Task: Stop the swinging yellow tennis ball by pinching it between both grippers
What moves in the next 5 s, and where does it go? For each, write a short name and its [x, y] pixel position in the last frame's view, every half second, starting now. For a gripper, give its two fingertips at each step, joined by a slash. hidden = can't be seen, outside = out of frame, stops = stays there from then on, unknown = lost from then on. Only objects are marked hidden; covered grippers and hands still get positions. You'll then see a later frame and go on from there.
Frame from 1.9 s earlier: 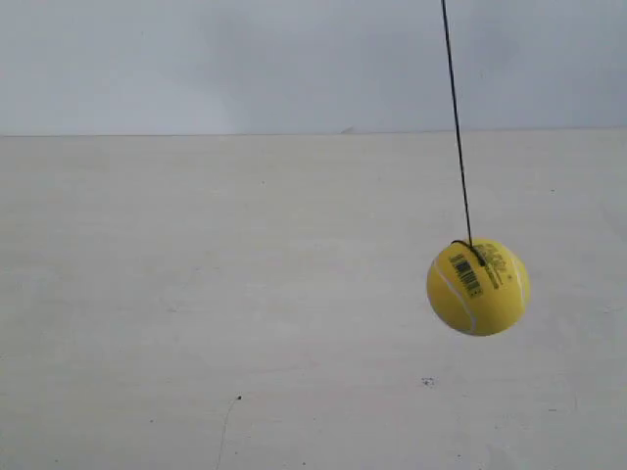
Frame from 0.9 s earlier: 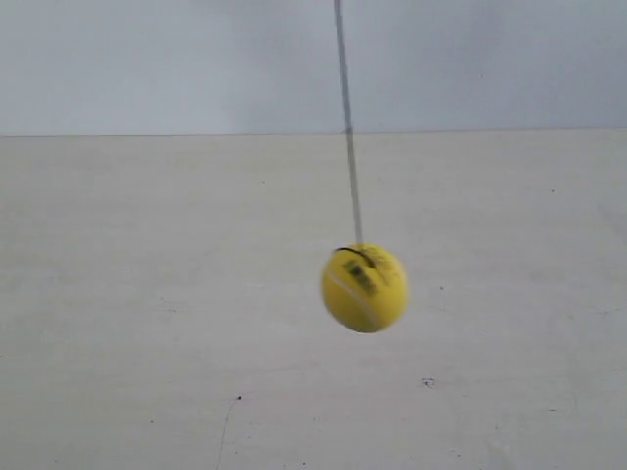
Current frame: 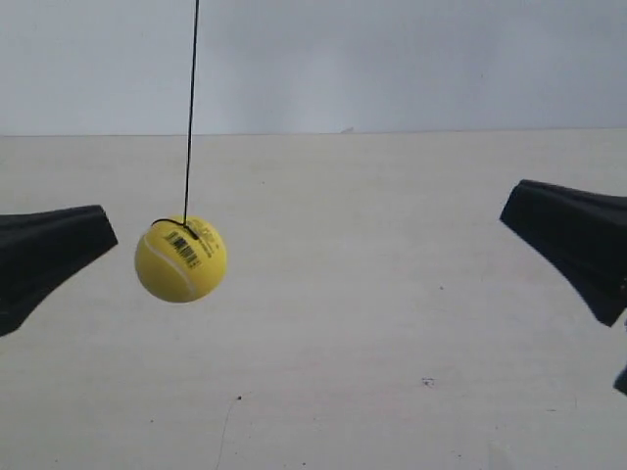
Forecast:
yellow tennis ball on string: [180, 258] [382, 293] [337, 256] [326, 287] [377, 324] [326, 278] [318, 318] [327, 337] [324, 316] [326, 312] [327, 307]
robot's left gripper: [109, 224]/[111, 227] [194, 257]/[197, 261] [244, 268]/[246, 271] [246, 252]/[248, 256] [255, 271]/[257, 275] [269, 270]/[271, 274] [271, 270]/[273, 274] [279, 294]/[280, 298] [279, 295]/[281, 299] [291, 287]/[293, 291] [293, 280]/[295, 284]
robot's right gripper: [499, 204]/[499, 204] [409, 254]/[409, 254] [395, 276]/[395, 276] [397, 278]/[397, 278] [390, 277]/[390, 277] [367, 304]/[367, 304] [372, 299]/[372, 299] [370, 302]/[370, 302] stops

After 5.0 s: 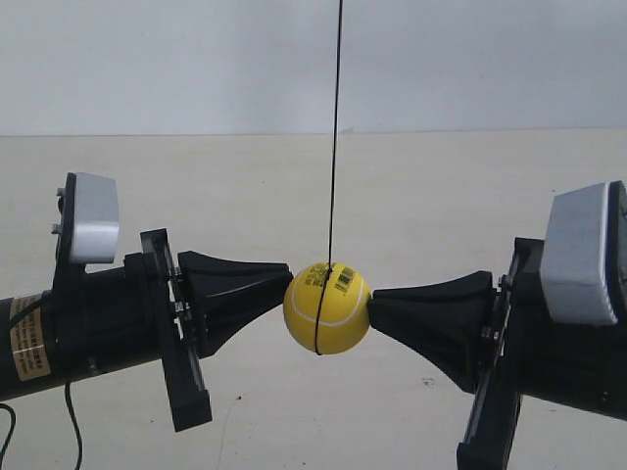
yellow tennis ball on string: [327, 307] [327, 308] [328, 309] [346, 314] [352, 331] [353, 350] [350, 367] [360, 353] [384, 327] [361, 378] [372, 374]
robot's left gripper: [293, 280]/[295, 284] [293, 280]/[295, 284] [293, 281]/[295, 285] [295, 299]/[297, 304] [300, 310]/[302, 315] [308, 322]/[310, 327] [308, 321]/[310, 327] [307, 317]/[308, 322] [273, 251]/[276, 254] [172, 187]/[176, 189] [29, 161]/[34, 162]
robot's right gripper: [369, 307]/[369, 307] [369, 307]/[369, 307] [369, 308]/[369, 308] [385, 294]/[385, 294] [394, 286]/[394, 286] [381, 307]/[381, 307] [374, 312]/[374, 312] [384, 303]/[384, 303] [466, 244]/[466, 244] [531, 214]/[531, 214] [543, 218]/[543, 218]

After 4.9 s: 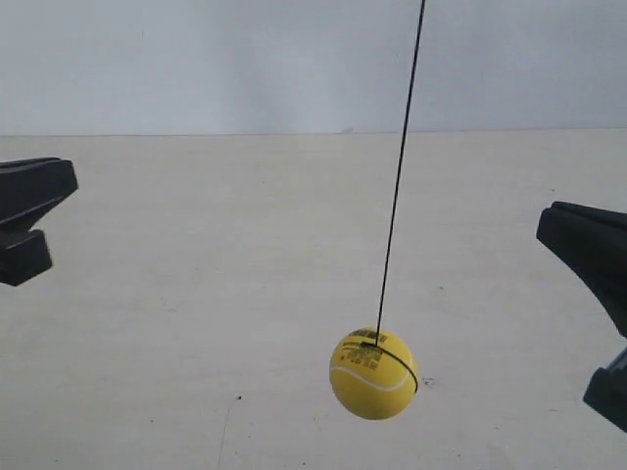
yellow tennis ball on string: [373, 374] [368, 373] [369, 368] [390, 345] [382, 361] [387, 354] [395, 347] [394, 350] [394, 351] [396, 360] [399, 372]
robot's left gripper: [56, 168]/[61, 169] outside outside outside [201, 286]/[205, 290] [310, 331]/[313, 335] [354, 338]/[357, 342] stops
robot's right gripper: [542, 216]/[542, 216] [540, 228]/[540, 228] [448, 347]/[448, 347] [400, 368]/[400, 368] [418, 342]/[418, 342] [419, 354]/[419, 354] [422, 356]/[422, 356] [427, 354]/[427, 354] stops

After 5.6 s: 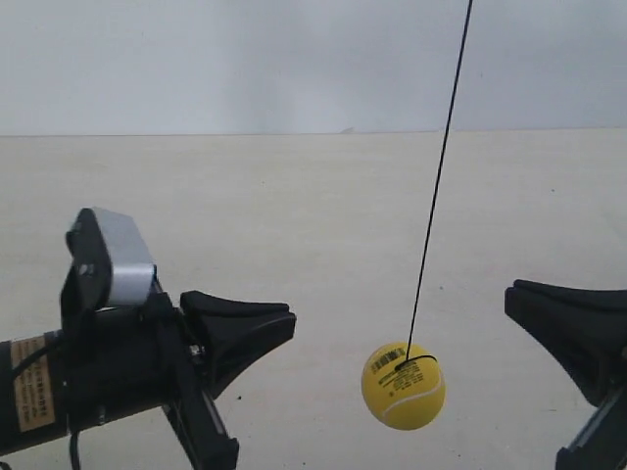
yellow tennis ball on string: [403, 386] [399, 374] [410, 378] [415, 393] [419, 409] [410, 424] [395, 429] [394, 426] [393, 424] [399, 410] [401, 424]
robot's left gripper: [289, 317]/[292, 321] [120, 219]/[124, 224] outside outside outside outside outside stops
robot's right gripper: [509, 295]/[509, 295] [614, 257]/[614, 257] outside outside outside outside outside outside outside outside outside

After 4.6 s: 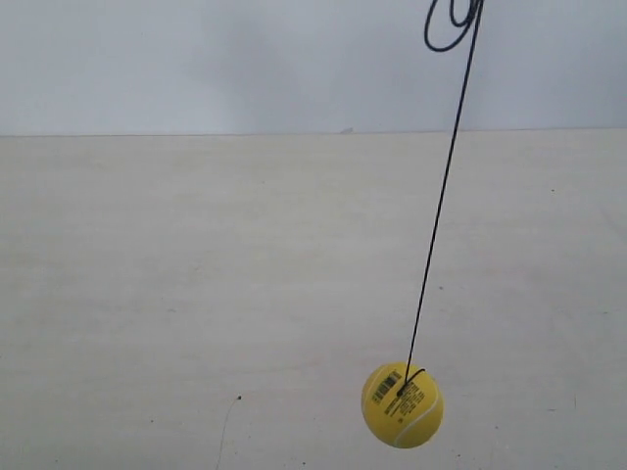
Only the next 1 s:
yellow tennis ball on string: [402, 405] [401, 429] [402, 424]

